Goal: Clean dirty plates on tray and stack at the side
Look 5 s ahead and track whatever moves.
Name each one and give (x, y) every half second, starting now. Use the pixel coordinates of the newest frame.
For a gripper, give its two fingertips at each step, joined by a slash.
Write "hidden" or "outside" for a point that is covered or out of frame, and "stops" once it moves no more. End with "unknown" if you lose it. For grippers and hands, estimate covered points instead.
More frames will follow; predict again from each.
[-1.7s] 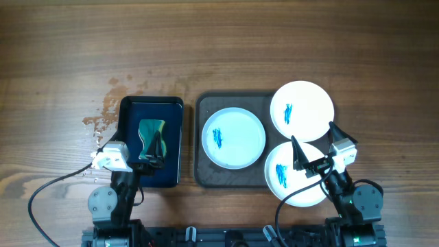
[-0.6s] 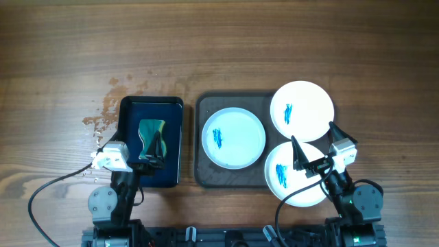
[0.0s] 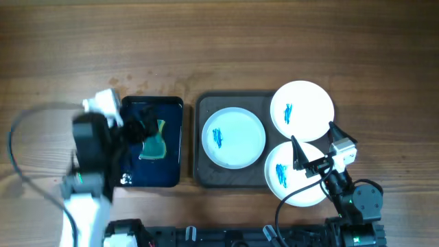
green and yellow sponge: (152, 139) (152, 139) (152, 139) (152, 139) (152, 139) (152, 140) (153, 141) (152, 132) (148, 118) (139, 106) hidden
robot's left gripper: (122, 118)/(153, 110) (131, 112)/(163, 107) (146, 101)/(177, 105) (147, 98)/(177, 102) (151, 102)/(180, 106) (140, 131)/(160, 128) (145, 140)/(163, 137) (154, 137)/(158, 136) (146, 114)/(146, 114) (134, 105)/(134, 105) (147, 110)/(147, 110)
robot's right gripper: (293, 137)/(328, 124) (293, 137)/(328, 124) (290, 139)/(325, 124) (262, 120)/(283, 112) (245, 126)/(273, 117) (245, 125)/(273, 118) (245, 125)/(273, 118) (245, 126)/(274, 119) (245, 125)/(273, 118) (245, 125)/(273, 118) (259, 133)/(273, 133)

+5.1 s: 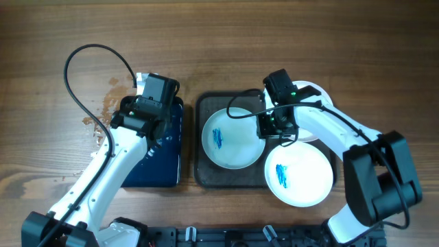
green and yellow sponge: hidden hidden hidden (223, 134) (223, 134) (230, 134) (233, 144) (235, 148) (234, 128) (216, 125) (231, 145)
robot's left gripper: (148, 111)/(148, 111) (170, 115)/(170, 115) (228, 131)/(229, 131) (210, 133)/(210, 133) (237, 149)/(237, 149) (226, 125)/(226, 125) (206, 136)/(206, 136) (241, 155)/(242, 155) (243, 129)/(243, 129) (213, 124)/(213, 124) (234, 149)/(234, 149)
robot's right gripper: (258, 134)/(270, 133) (257, 135)/(257, 135) (257, 135)/(257, 135) (257, 135)/(257, 135) (257, 135)/(257, 135) (257, 137)/(257, 137) (257, 137)/(257, 137) (257, 138)/(257, 138) stops

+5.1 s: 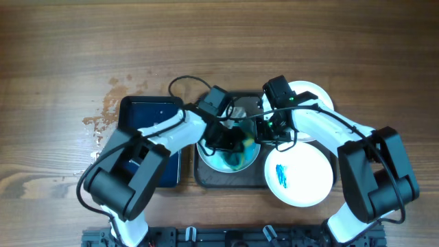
green and yellow sponge: (237, 150) (223, 137) (207, 122) (179, 114) (152, 112) (142, 113) (140, 115) (139, 116) (135, 116) (125, 110) (116, 96)
light blue plate: (228, 142) (228, 142) (227, 141) (225, 135) (233, 122) (234, 124) (217, 131) (219, 121) (234, 98) (221, 94) (196, 105)
robot's left gripper: (242, 151)/(242, 151) (229, 127)/(229, 127) (204, 131)/(204, 131) (166, 109)/(168, 109) (149, 106)/(149, 105) (133, 106)/(134, 106) (133, 108)/(133, 108) (133, 110)/(133, 110) (129, 110)/(129, 110) (114, 113)/(114, 113) (116, 94)/(116, 94)
robot's right gripper: (258, 141)/(258, 142) (258, 142)/(258, 142) (257, 140)/(257, 140) (255, 136)/(255, 137) (259, 115)/(259, 115) (277, 107)/(277, 107) (246, 126)/(246, 126) (240, 116)/(240, 116) (270, 93)/(270, 93) (258, 82)/(258, 82) (227, 92)/(228, 92)

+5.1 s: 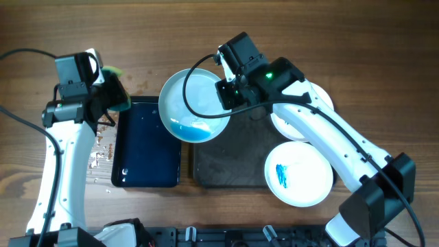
green and yellow sponge: (116, 90) (117, 84) (92, 90) (94, 90) (96, 91) (99, 91) (103, 92) (117, 94) (146, 99) (152, 99) (152, 98)
light blue plate: (195, 106) (185, 121) (163, 130) (162, 113) (160, 97) (162, 86) (174, 96) (205, 99) (264, 92) (276, 117) (264, 121)
robot's left gripper: (114, 88)/(115, 88) (114, 81)/(114, 81) (88, 89)/(89, 89) (95, 89)/(95, 89) (95, 90)/(95, 89) (95, 91)/(95, 91) (98, 93)/(98, 93) (125, 90)/(125, 90) (154, 98)/(154, 98) stops
robot's right gripper: (226, 93)/(227, 93) (212, 107)/(213, 107) (191, 114)/(191, 113) (182, 94)/(182, 94) (180, 84)/(180, 84) (178, 73)/(178, 73) (181, 112)/(181, 112) (246, 70)/(246, 70) (301, 65)/(301, 65) (285, 88)/(285, 87) (289, 96)/(290, 95)

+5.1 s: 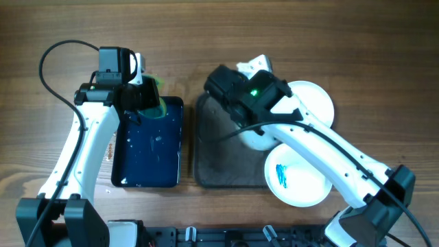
green and yellow sponge: (152, 98) (152, 100) (153, 103) (153, 106) (153, 106) (153, 106) (153, 106) (153, 106) (153, 106) (160, 105) (198, 102)
light blue plate: (261, 121) (327, 85) (372, 72) (379, 86) stops
white plate: (302, 111) (302, 111) (302, 111) (302, 111) (302, 111) (302, 111) (301, 111) (294, 110) (292, 100) (253, 115) (244, 124)
robot's left gripper: (154, 96)/(154, 96) (154, 99)/(154, 99) (154, 100)/(154, 100) (154, 103)/(154, 103) (154, 103)/(154, 103) (154, 104)/(154, 104) (154, 104)/(154, 104) (154, 104)/(154, 104) (154, 104)/(154, 104) (158, 104)/(158, 104) (193, 99)/(193, 99)
robot's right gripper: (280, 97)/(280, 97) (315, 70)/(316, 70) (411, 98)/(411, 98) (398, 103)/(405, 113) (347, 76)/(374, 98) (321, 107)/(341, 125) (322, 113)/(336, 126) (313, 110)/(324, 119) (313, 119)/(314, 120) (275, 120)/(275, 120) (272, 121)/(273, 121)

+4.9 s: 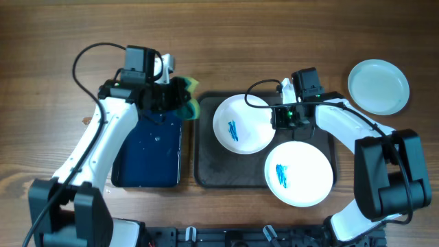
green and yellow sponge: (187, 99) (242, 117) (239, 122) (223, 121) (254, 137) (222, 119) (240, 135) (238, 126) (226, 123) (233, 128) (242, 129)
robot's left gripper: (188, 97)/(189, 97) (246, 112)/(246, 112) (247, 125)/(247, 125) (223, 121)/(223, 121) (260, 137)/(260, 137) (221, 119)/(221, 119) (248, 142)/(248, 142) (248, 127)/(248, 127) (220, 120)/(220, 120) (240, 126)/(240, 126) (245, 129)/(245, 129)

